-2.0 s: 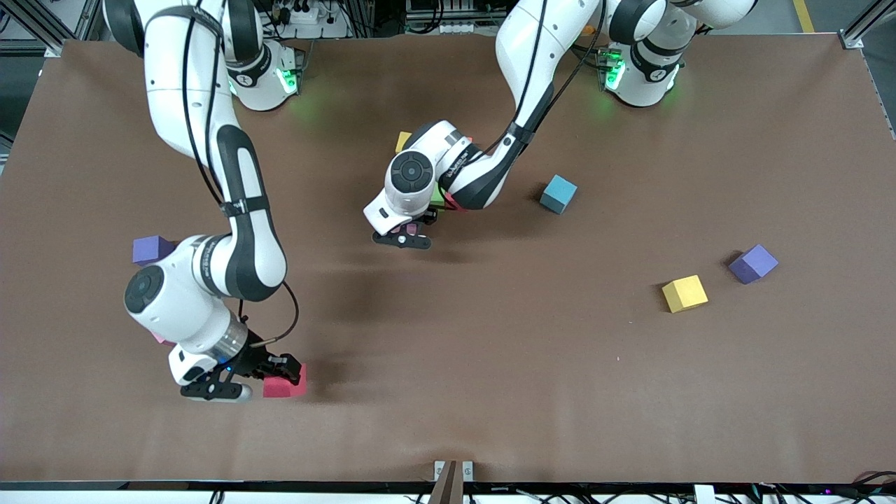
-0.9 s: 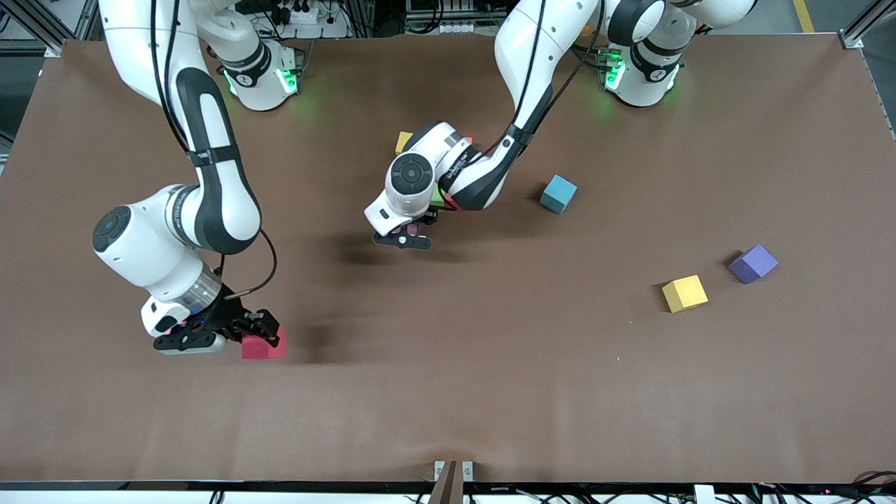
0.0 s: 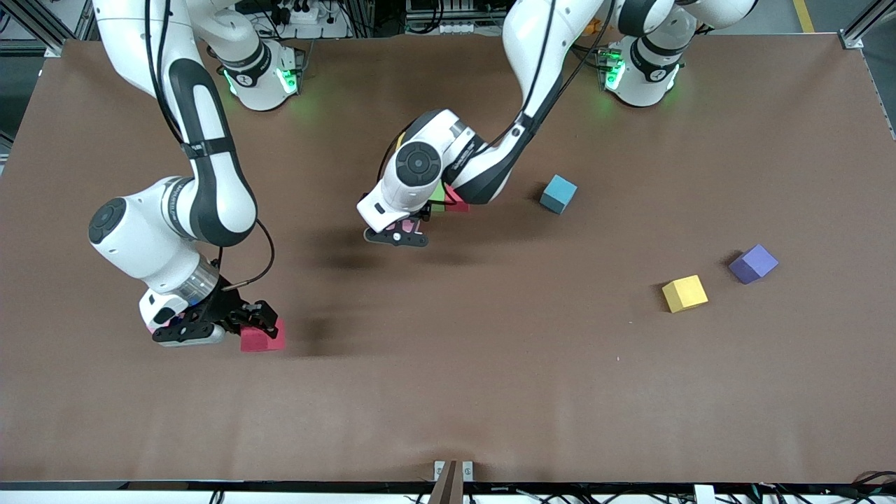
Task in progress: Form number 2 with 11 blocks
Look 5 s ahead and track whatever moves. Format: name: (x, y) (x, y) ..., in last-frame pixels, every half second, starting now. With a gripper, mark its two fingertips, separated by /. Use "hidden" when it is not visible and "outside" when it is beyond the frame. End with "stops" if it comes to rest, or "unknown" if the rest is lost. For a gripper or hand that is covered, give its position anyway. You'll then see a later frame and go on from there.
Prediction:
red block: (263, 335) (296, 330) (345, 317) (368, 302) (380, 289) (389, 277) (391, 266) (394, 260) (395, 255) (396, 248) (397, 244)
robot's left gripper: (372, 213)/(409, 218) (429, 222)/(473, 227) (551, 253)/(599, 260) (637, 269)/(686, 276) (687, 279)/(737, 282) (697, 266)/(740, 263) (677, 278)/(716, 272) (672, 284)/(711, 279) (668, 288)/(704, 282) (667, 293)/(704, 287) (673, 296)/(697, 292)
robot's right gripper: (252, 337)/(275, 335) (276, 334)/(299, 332) (339, 317)/(362, 316) (358, 302)/(381, 301) (373, 287)/(394, 289) (378, 278)/(400, 279) (380, 266)/(402, 266) (384, 259)/(405, 260) (386, 253)/(408, 253) (388, 247)/(409, 247) (388, 244)/(409, 243)

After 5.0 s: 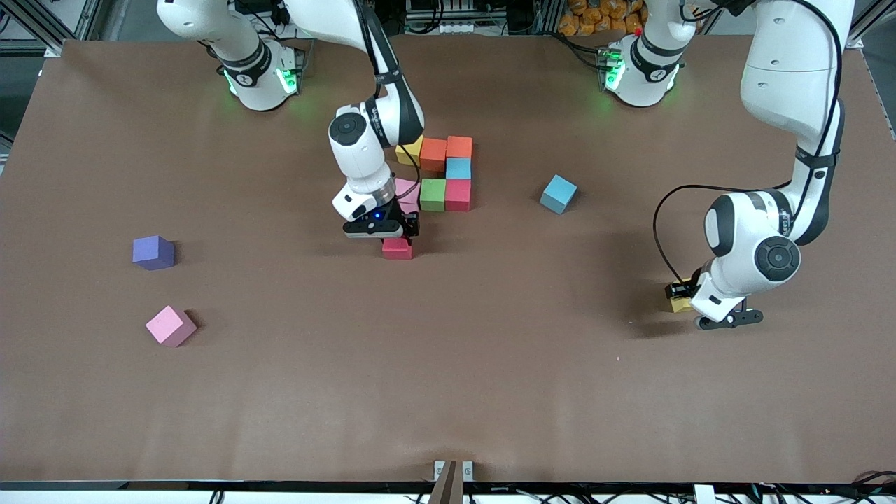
yellow block: (687, 295) (689, 303) (677, 303) (665, 301) (626, 291) (586, 281) (522, 263) (477, 247) (473, 245) (493, 264) (527, 279)
robot's left gripper: (673, 296)/(697, 292) (675, 302)/(699, 299) (651, 301)/(678, 303) (635, 296)/(665, 302) (606, 291)/(635, 300) (570, 275)/(593, 292) (518, 249)/(530, 272) (475, 232)/(479, 255) (473, 231)/(476, 254) (488, 247)/(493, 270) (530, 275)/(540, 298)
robot's right gripper: (388, 243)/(409, 243) (385, 241)/(410, 241) (384, 233)/(416, 237) (385, 235)/(417, 240) (378, 241)/(411, 245) (348, 259)/(382, 261) (277, 278)/(313, 277) (221, 292)/(257, 279) (174, 306)/(207, 281) (163, 322)/(193, 293) (157, 335)/(187, 306)

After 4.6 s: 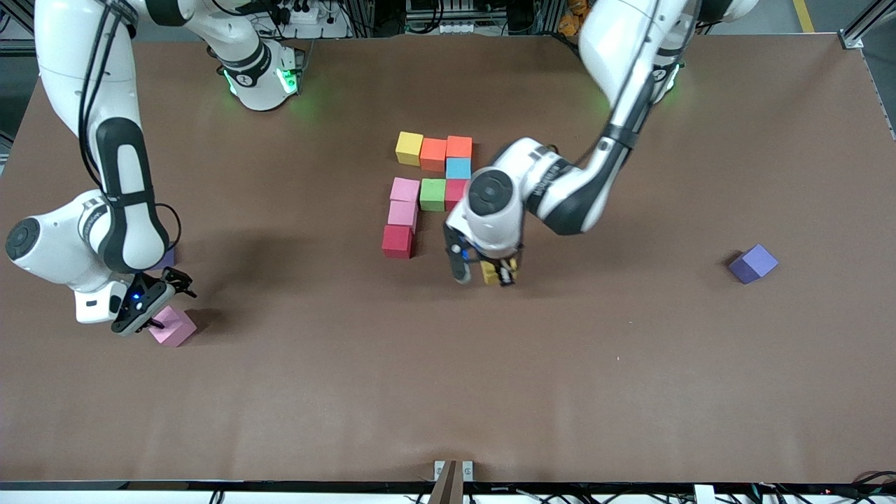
yellow block: (498, 269) (535, 282) (571, 294) (590, 299) (600, 301) (615, 300) (639, 292) (662, 285) (675, 281) stops
pink block: (171, 326) (170, 327) (170, 327) (174, 328) (182, 330) (186, 330) hidden hidden hidden (428, 259) (418, 255)
robot's left gripper: (497, 255)/(504, 278) (542, 280)/(554, 304) (570, 287)/(585, 311) (589, 292)/(606, 317) (593, 294)/(611, 318) (598, 295)/(616, 319) (613, 287)/(631, 311) (636, 278)/(657, 302) (655, 269)/(677, 293) stops
robot's right gripper: (163, 325)/(192, 296) (155, 337)/(186, 308) (148, 335)/(178, 307) (151, 339)/(181, 310) (160, 341)/(182, 320) (185, 344)/(203, 325) (248, 346)/(262, 324) (319, 316)/(332, 293) (379, 284)/(390, 260) (429, 266)/(434, 242) (420, 264)/(422, 241)

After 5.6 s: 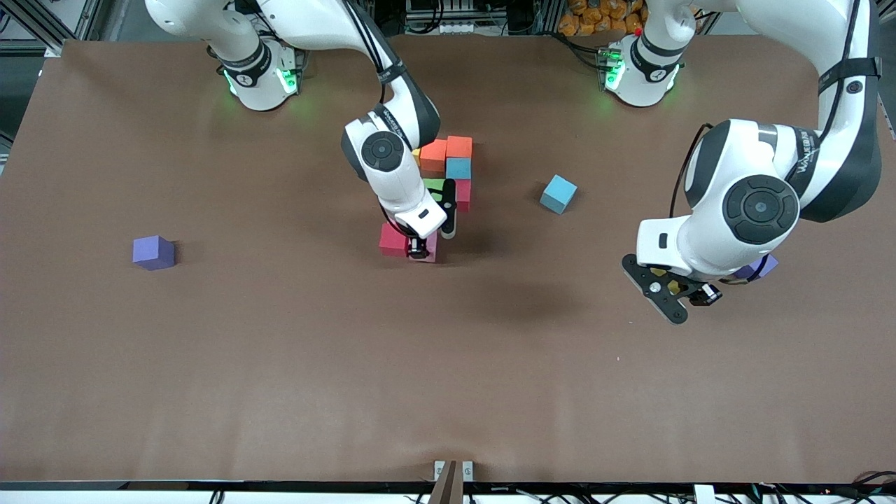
yellow block: (676, 280) (676, 280) (676, 280) (676, 280) (676, 280) (677, 281) (679, 281) (678, 279) (678, 278) (649, 276) (604, 275)
robot's left gripper: (655, 267)/(677, 291) (655, 267)/(677, 291) (655, 267)/(677, 291) (655, 267)/(677, 291) (655, 267)/(677, 291) (657, 267)/(679, 291) (659, 268)/(682, 291) (658, 268)/(680, 291) (657, 266)/(679, 290) (649, 261)/(671, 284) (599, 254)/(618, 277)
robot's right gripper: (425, 254)/(426, 232) (426, 251)/(427, 230) (424, 252)/(426, 231) (424, 252)/(426, 232) (422, 253)/(424, 232) (421, 253)/(424, 232) (419, 257)/(424, 225) (420, 255)/(425, 223) (420, 241)/(425, 207) (351, 252)/(367, 214) (236, 275)/(264, 242)

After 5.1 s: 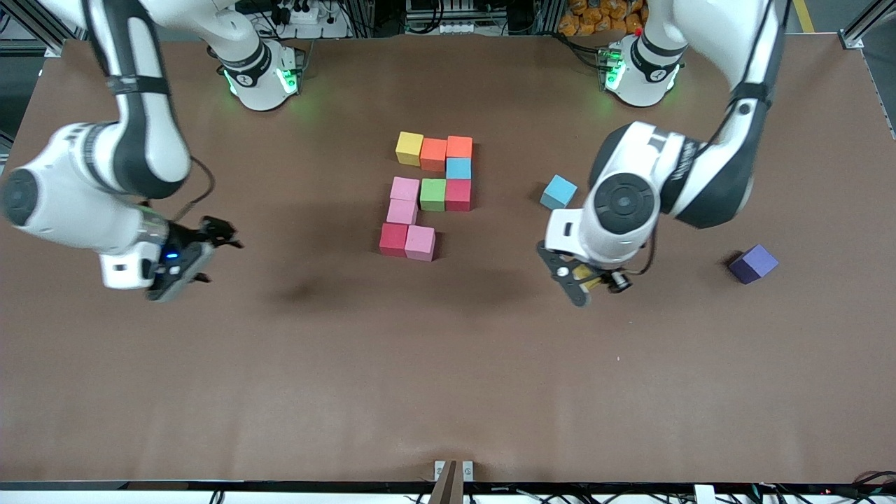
yellow block: (592, 274) (540, 277) (503, 267) (479, 259) (468, 254) (458, 249) (454, 248) (452, 247) stops
robot's left gripper: (584, 256)/(602, 280) (541, 264)/(546, 289) (488, 248)/(490, 272) (480, 247)/(483, 270) (466, 240)/(468, 261) (459, 236)/(460, 257) (456, 236)/(457, 258) (452, 234)/(453, 255) stops
robot's right gripper: (208, 278)/(237, 246) (145, 260)/(185, 239) (126, 224)/(172, 212) (111, 222)/(158, 212) stops

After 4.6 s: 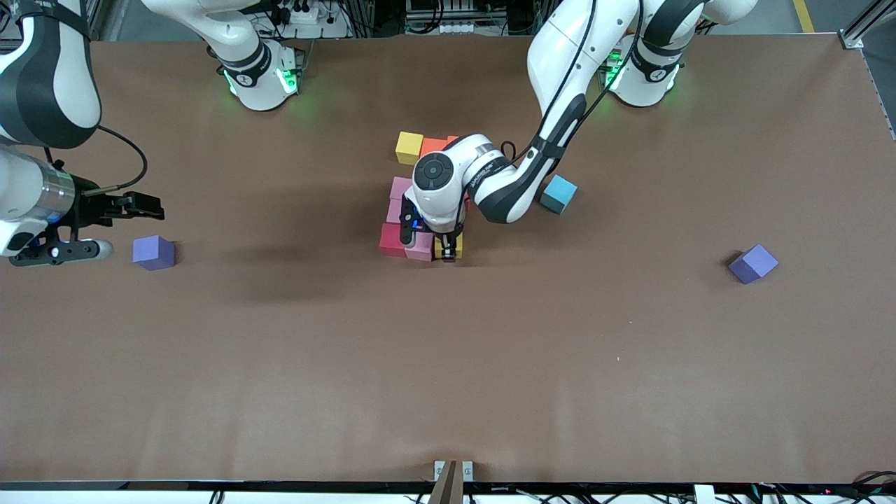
robot's left gripper: (451, 234)/(451, 255) (449, 229)/(450, 260) (447, 229)/(447, 263) (446, 214)/(447, 249) (470, 203)/(478, 242) (549, 207)/(578, 247) (633, 208)/(688, 231) (699, 209)/(763, 214) (757, 203)/(823, 201) (749, 206)/(809, 204) (751, 180)/(812, 178)
robot's right gripper: (114, 221)/(162, 215) (114, 221)/(161, 215) (113, 221)/(161, 215) (116, 223)/(164, 216) (111, 212)/(160, 206) (85, 163)/(139, 156) (84, 155)/(138, 149) (84, 156)/(138, 150) (74, 157)/(130, 151) stops

